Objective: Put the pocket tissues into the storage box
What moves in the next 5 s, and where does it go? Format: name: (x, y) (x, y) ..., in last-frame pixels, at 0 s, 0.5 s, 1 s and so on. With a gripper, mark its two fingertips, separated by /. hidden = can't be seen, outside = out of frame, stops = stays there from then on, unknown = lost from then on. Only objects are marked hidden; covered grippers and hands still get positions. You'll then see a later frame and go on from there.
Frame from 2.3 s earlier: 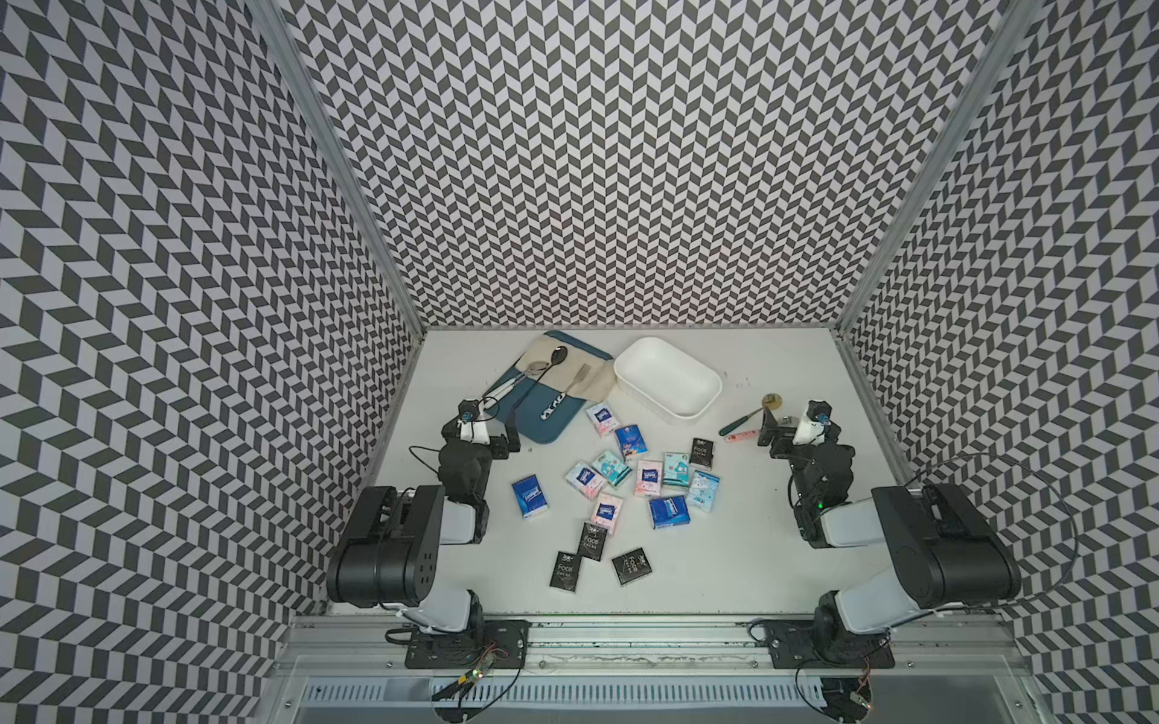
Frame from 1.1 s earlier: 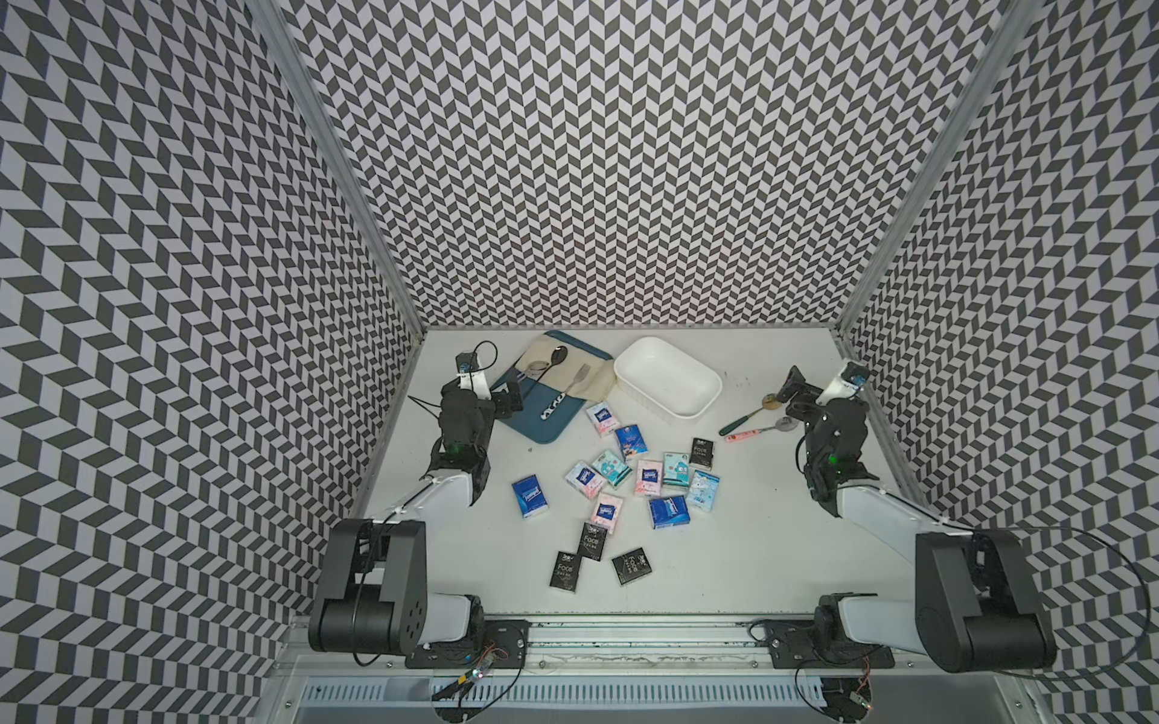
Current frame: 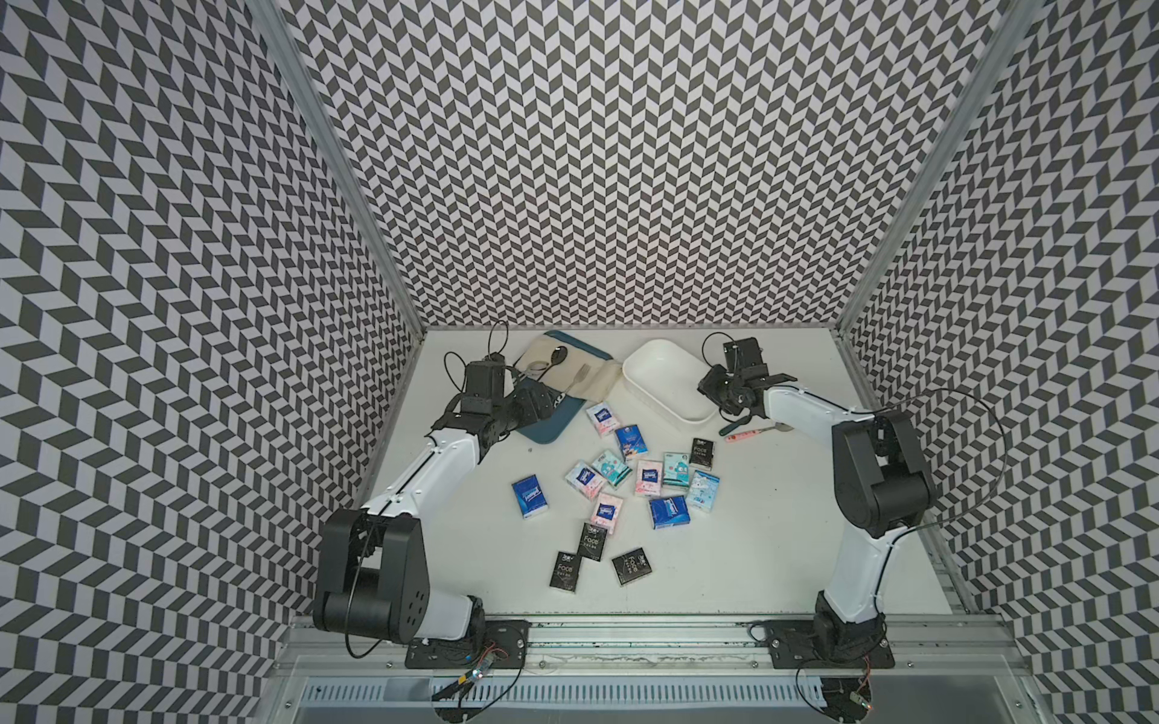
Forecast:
blue patterned tissue pack: (630, 442) (630, 442) (630, 442) (630, 442) (630, 442) hidden hidden (681, 369) (677, 371) stops
robot's left gripper: (517, 411)/(554, 397) (520, 414)/(557, 399) (531, 421)/(565, 405) (523, 420)/(556, 401) (518, 428)/(549, 408) (519, 428)/(550, 407) (538, 413)/(570, 394) stops
robot's right gripper: (701, 383)/(716, 395) (716, 396)/(735, 406) (657, 393)/(685, 394) (615, 433)/(647, 423) (618, 446)/(642, 438) (616, 424)/(637, 420) (658, 356)/(677, 363) (672, 357)/(686, 369) (670, 360)/(682, 375) (668, 355)/(684, 377) (668, 346)/(688, 365)

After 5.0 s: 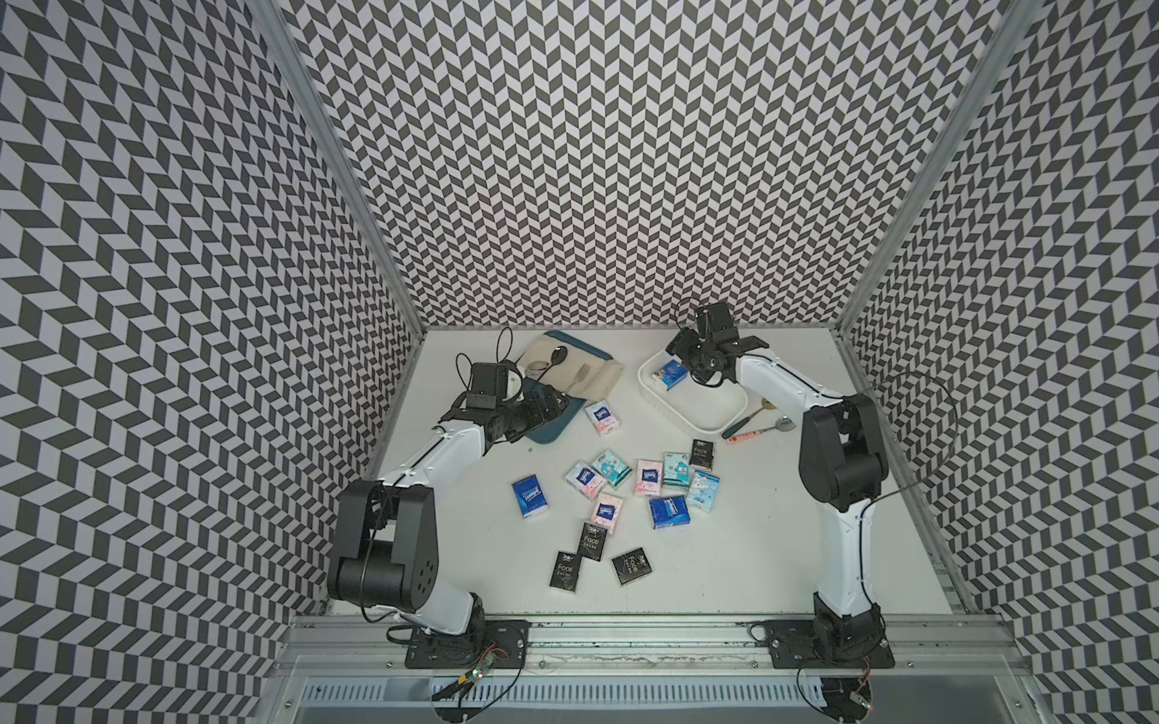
pink tissue pack: (603, 418) (603, 418) (603, 418) hidden hidden hidden hidden (690, 384) (687, 386) (685, 387) hidden
robot's left gripper: (537, 421)/(569, 402) (524, 432)/(553, 409) (515, 440)/(543, 415) (514, 435)/(541, 411) (513, 435)/(541, 411) (526, 429)/(555, 406) (535, 418)/(565, 398) stops
robot's right gripper: (668, 346)/(688, 365) (609, 375)/(637, 376) (592, 406)/(623, 396) (582, 422)/(612, 406) (591, 422)/(610, 413) (597, 394)/(616, 391) (672, 372)/(690, 378) (685, 374)/(700, 387) (684, 376)/(699, 395) (678, 365)/(698, 391) (679, 361)/(703, 384)

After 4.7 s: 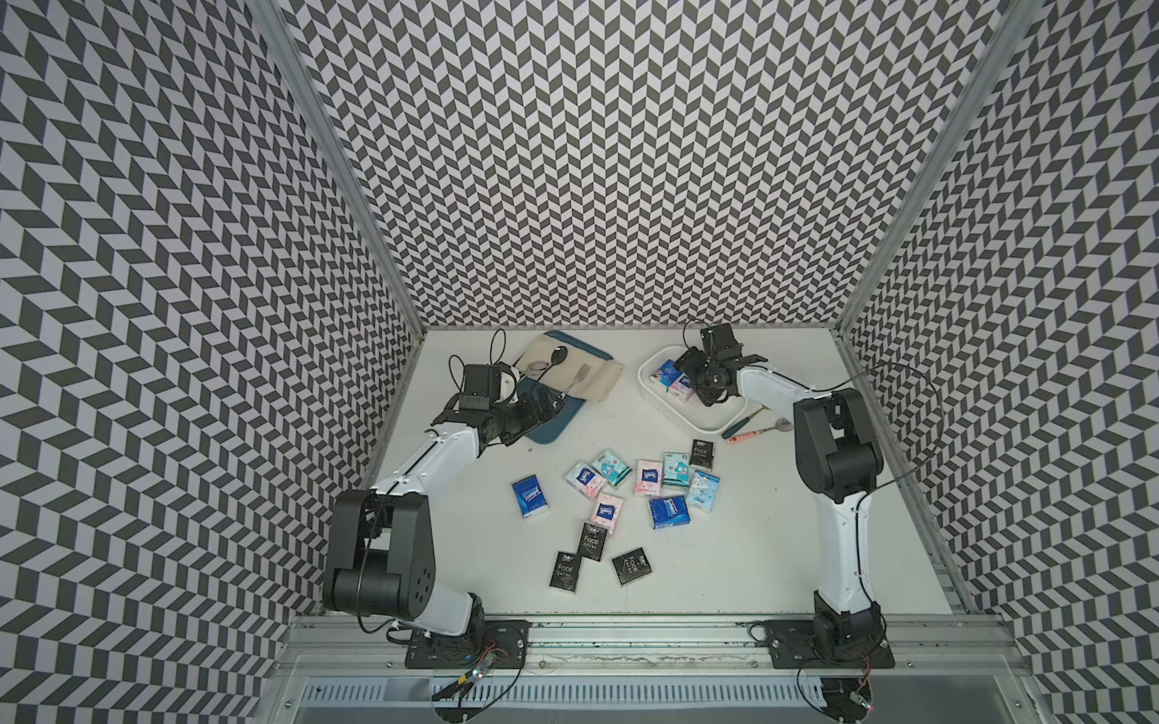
teal tissue pack: (675, 471) (675, 471) hidden (675, 471) (674, 471) (677, 464) hidden hidden (705, 395) stops
robot's left gripper: (533, 424)/(564, 404) (533, 424)/(564, 405) (531, 440)/(564, 422) (527, 448)/(561, 430) (527, 448)/(561, 430) (526, 447)/(561, 429) (532, 438)/(564, 418) (549, 439)/(581, 420) stops
robot's right gripper: (677, 364)/(698, 389) (668, 357)/(697, 375) (659, 472)/(692, 472) (664, 470)/(697, 471) (662, 471)/(692, 471) (666, 468)/(688, 468) (665, 417)/(686, 420) (704, 378)/(722, 388) (700, 389)/(717, 402) (694, 383)/(718, 402) (721, 360)/(750, 374)

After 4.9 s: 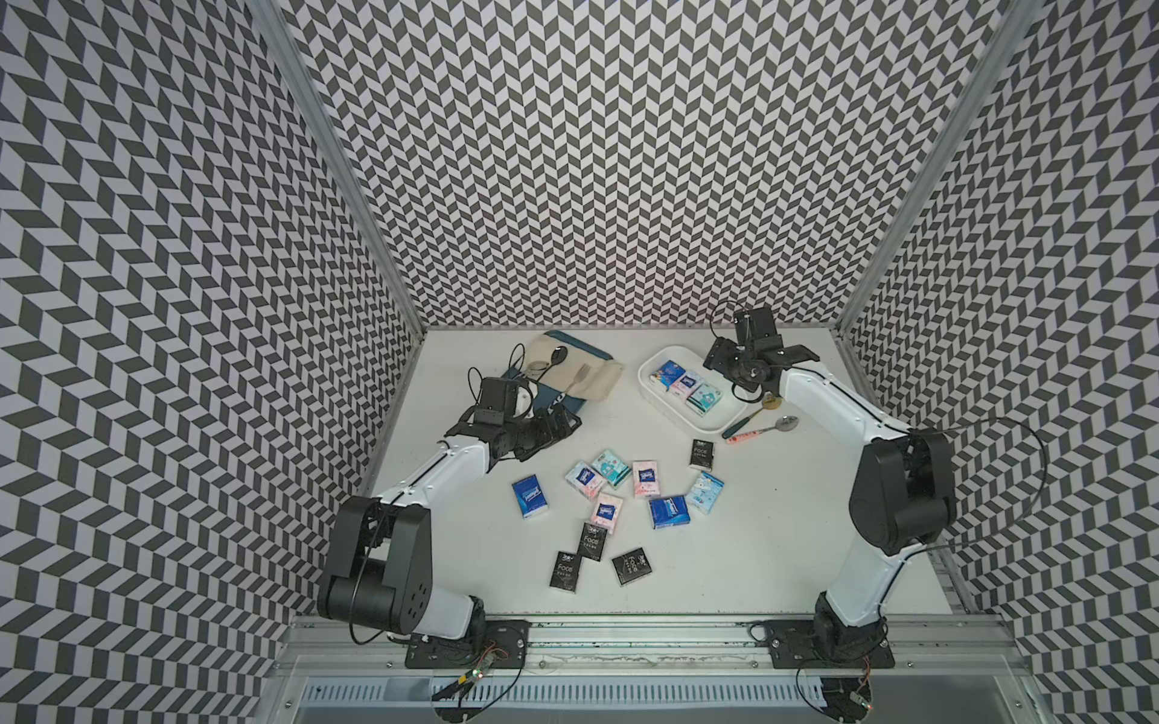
white storage box: (694, 389) (694, 389) (690, 393) (674, 411) (652, 421) stops
blue patterned tissue pack: (668, 375) (668, 375) (664, 380) (641, 406) (614, 422) stops
pink tissue pack: (685, 386) (685, 386) (681, 390) (662, 410) (639, 423) stops
teal tissue pack: (704, 398) (704, 398) (701, 401) (685, 415) (663, 422) stops
light blue tissue pack: (706, 491) (706, 491) (707, 493) (708, 505) (708, 510) (708, 510) (708, 510) (708, 510) (711, 510) (717, 496) (697, 443)
black tissue pack: (701, 453) (701, 453) (700, 455) (697, 469) stops
robot's left gripper: (549, 440)/(581, 422) (549, 440)/(582, 422) (548, 441)/(580, 423) (547, 441)/(580, 424) (547, 444)/(580, 426) (547, 443)/(580, 426) (547, 440)/(580, 423) (539, 439)/(572, 422) (512, 439)/(544, 418) (517, 441)/(547, 418) (527, 428)/(556, 407)
robot's right gripper: (711, 356)/(738, 372) (740, 400)/(765, 410) (737, 408)/(748, 412) (732, 407)/(737, 408) (692, 408)/(699, 407) (691, 408)/(721, 408) (701, 488)/(735, 490) (690, 512)/(724, 513) (695, 509)/(718, 509) (708, 505)/(728, 505) (683, 433)/(703, 432)

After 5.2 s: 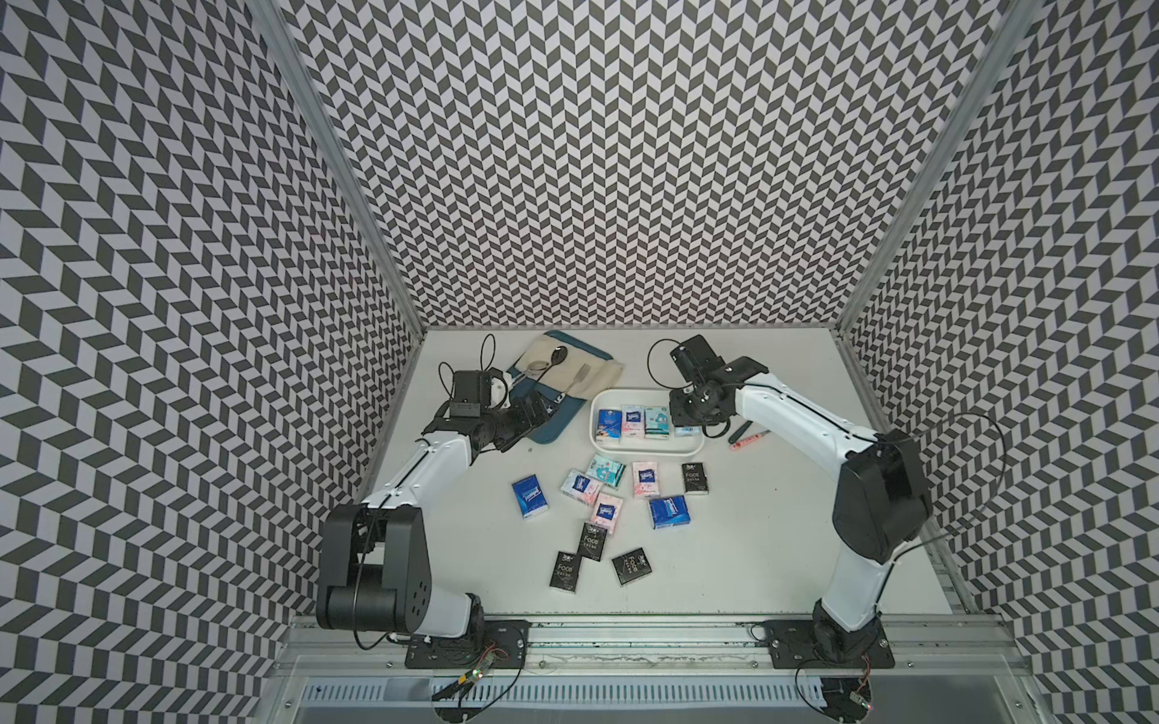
robot's left gripper: (528, 429)/(558, 407) (528, 432)/(558, 410) (531, 433)/(562, 412) (530, 433)/(561, 412) (529, 447)/(560, 426) stops
robot's right gripper: (676, 416)/(695, 415) (674, 420)/(691, 419) (665, 413)/(691, 413) (668, 402)/(699, 401) (655, 487)/(683, 479) (637, 495)/(666, 482) (650, 521)/(678, 509) (653, 526)/(685, 512) (649, 533)/(680, 515) (660, 527)/(680, 517) (631, 471)/(652, 463)

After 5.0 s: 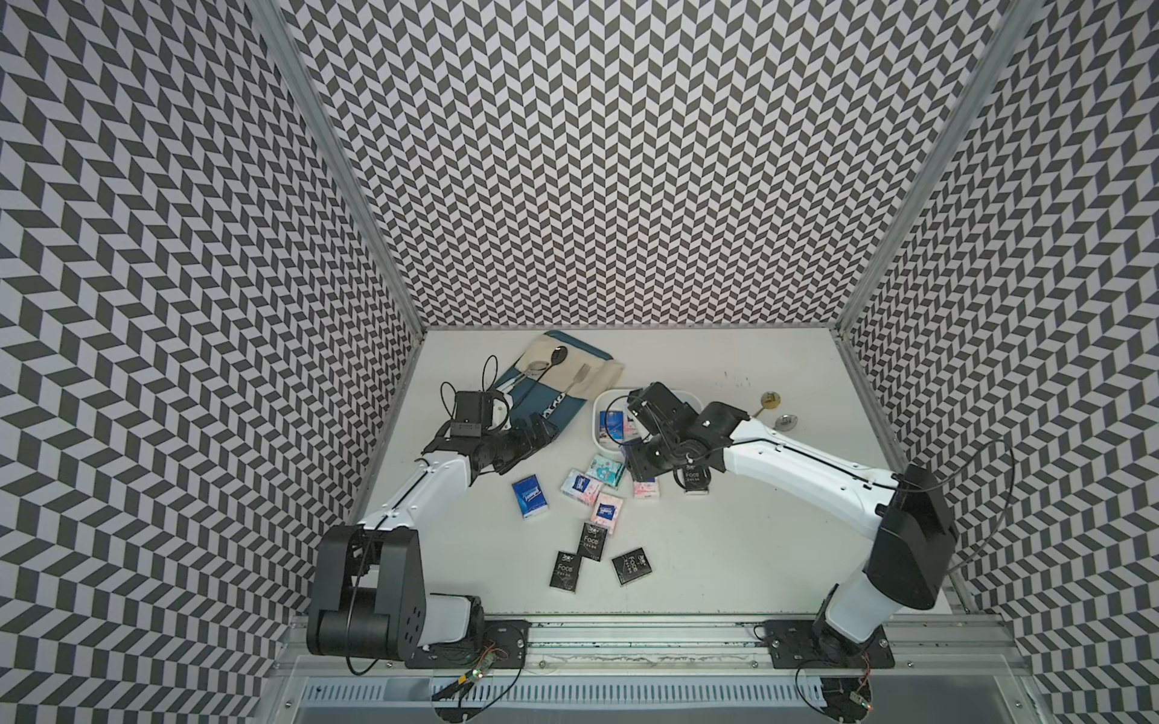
robot's right gripper: (629, 464)/(650, 458) (623, 413)/(642, 412) (609, 419)/(628, 420) (600, 425)/(624, 426) (600, 415)/(627, 419) (627, 453)/(666, 452) (639, 486)/(675, 487) (628, 481)/(663, 479) (632, 479)/(656, 479) (633, 485)/(652, 483) (631, 450)/(650, 450)

